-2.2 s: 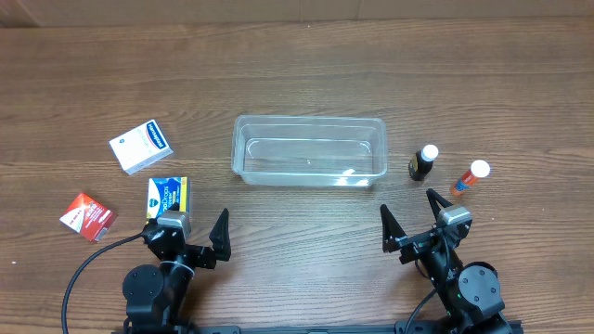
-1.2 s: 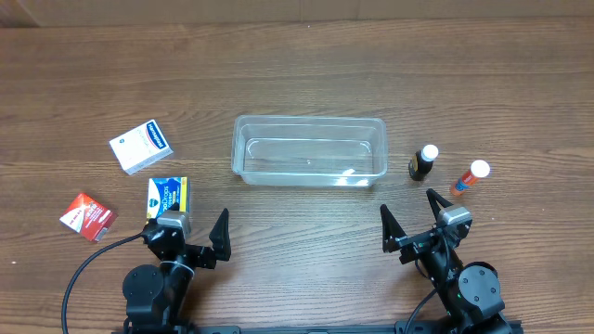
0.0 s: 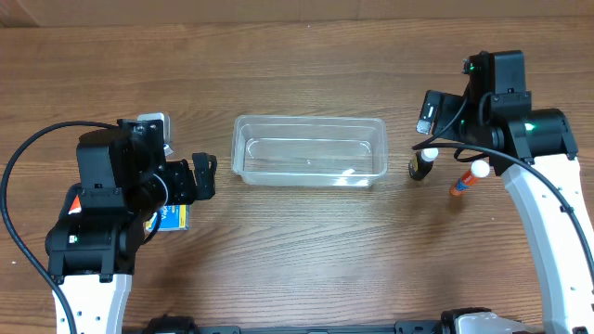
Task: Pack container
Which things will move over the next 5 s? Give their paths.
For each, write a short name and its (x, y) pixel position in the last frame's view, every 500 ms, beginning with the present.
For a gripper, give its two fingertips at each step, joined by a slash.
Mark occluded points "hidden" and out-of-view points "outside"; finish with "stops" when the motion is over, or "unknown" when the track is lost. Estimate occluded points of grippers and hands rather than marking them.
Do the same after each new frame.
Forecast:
dark bottle with white cap: (422, 163) (422, 163) (422, 163) (422, 163) (422, 163) (422, 164) (390, 127) (368, 141) (367, 148) stops
robot's right gripper: (427, 113)/(479, 123) (416, 138)/(462, 142) (408, 150)/(447, 155) (406, 145)/(445, 150) (415, 153)/(436, 156) (420, 154)/(432, 156) (403, 99)/(417, 100) (365, 132)/(377, 134) (366, 137)/(378, 139) (362, 138)/(382, 141) (387, 94)/(432, 105)

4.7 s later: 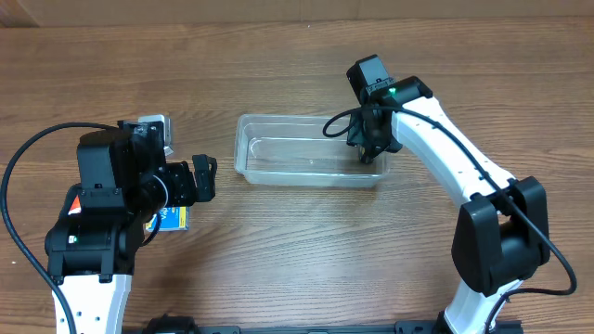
orange tube with white cap: hidden hidden hidden (470, 178) (470, 178) (466, 179) (427, 135) (392, 140) (380, 160) stops
robot's right gripper: (360, 138)/(384, 141) (493, 107)/(539, 137) (465, 163)/(505, 187) (466, 166)/(491, 180) (464, 165)/(486, 177) (469, 168)/(481, 174) (459, 126)/(472, 130) (391, 137)/(403, 138) (382, 155)/(394, 156) (377, 155)/(396, 155) (377, 158)/(398, 159)

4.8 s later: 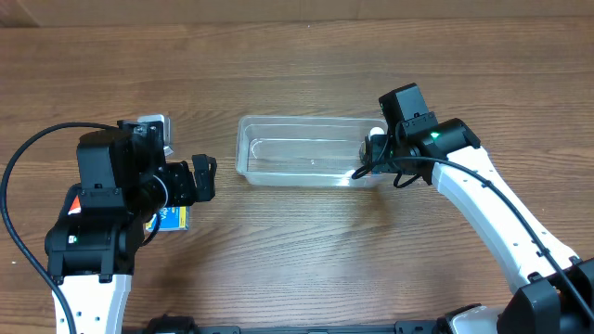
blue and yellow VapoDrops box: (168, 203) (168, 203) (168, 203) (168, 203) (168, 203) (168, 204) (179, 194) (217, 154) (254, 118) (264, 141) (270, 150)
robot's left gripper: (163, 167)/(214, 163) (162, 167)/(213, 163) (142, 170)/(197, 163) (131, 200)/(178, 183) (141, 201)/(185, 191) (150, 206)/(192, 198) (155, 209)/(187, 204) (149, 191)/(182, 185) (237, 109)/(274, 112) (252, 136)/(284, 138) (249, 143)/(283, 144)
robot's right gripper: (377, 157)/(397, 157) (388, 103)/(441, 106) (457, 159)/(502, 185) (449, 174)/(493, 200) stops

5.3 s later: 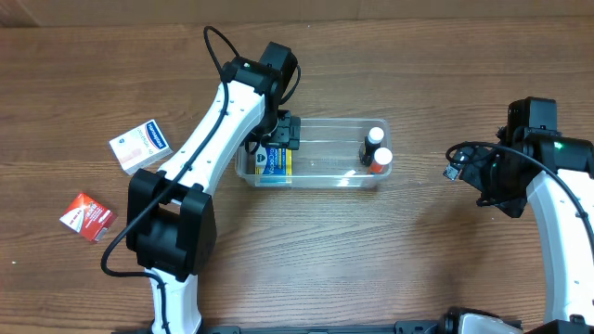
blue and yellow VapoDrops box: (273, 154) (273, 154) (273, 154) (273, 154) (271, 160) (269, 167) (268, 164) stops
robot's left gripper: (244, 144)/(287, 146) (266, 139)/(294, 143) (300, 158)/(309, 161) (299, 156)/(310, 159) (297, 160)/(305, 162) (281, 163)/(286, 164) (277, 159)/(283, 160) (270, 146)/(276, 146) (177, 91)/(234, 88) (102, 92)/(154, 103) (102, 104)/(143, 124)

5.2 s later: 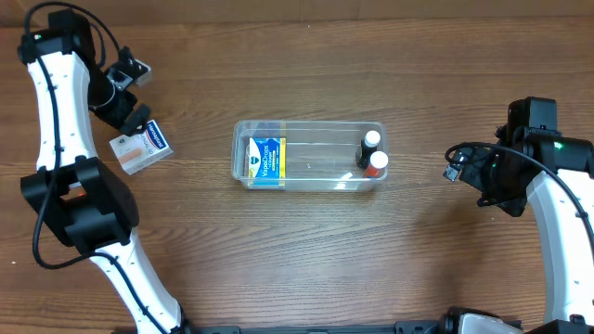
white Hansaplast box: (141, 147) (142, 147) (143, 148) (146, 151) (148, 153) (148, 146) (197, 128) (292, 140) (323, 155) (314, 153) (305, 152)
robot's left gripper: (109, 109)/(145, 131) (123, 118)/(149, 143) (139, 137)/(161, 161) (145, 138)/(171, 156) (149, 141)/(169, 154) (137, 139)/(163, 145) (168, 102)/(202, 104) (300, 117)/(334, 117) (310, 150)/(339, 147) (300, 144)/(329, 140) (294, 141)/(321, 137)

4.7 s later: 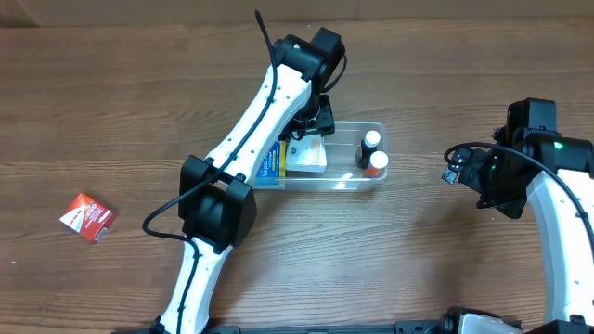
white Hansaplast box: (306, 148) (304, 154) (304, 155) (306, 160) stops
robot's left gripper: (293, 139)/(321, 135) (290, 145)/(320, 141) (288, 147)/(321, 142) (287, 156)/(318, 153) (280, 156)/(323, 153) (317, 161)/(336, 166) (315, 170)/(328, 174) (313, 154)/(319, 156) (133, 126)/(191, 105) (41, 254)/(73, 202) (67, 234)/(99, 199)

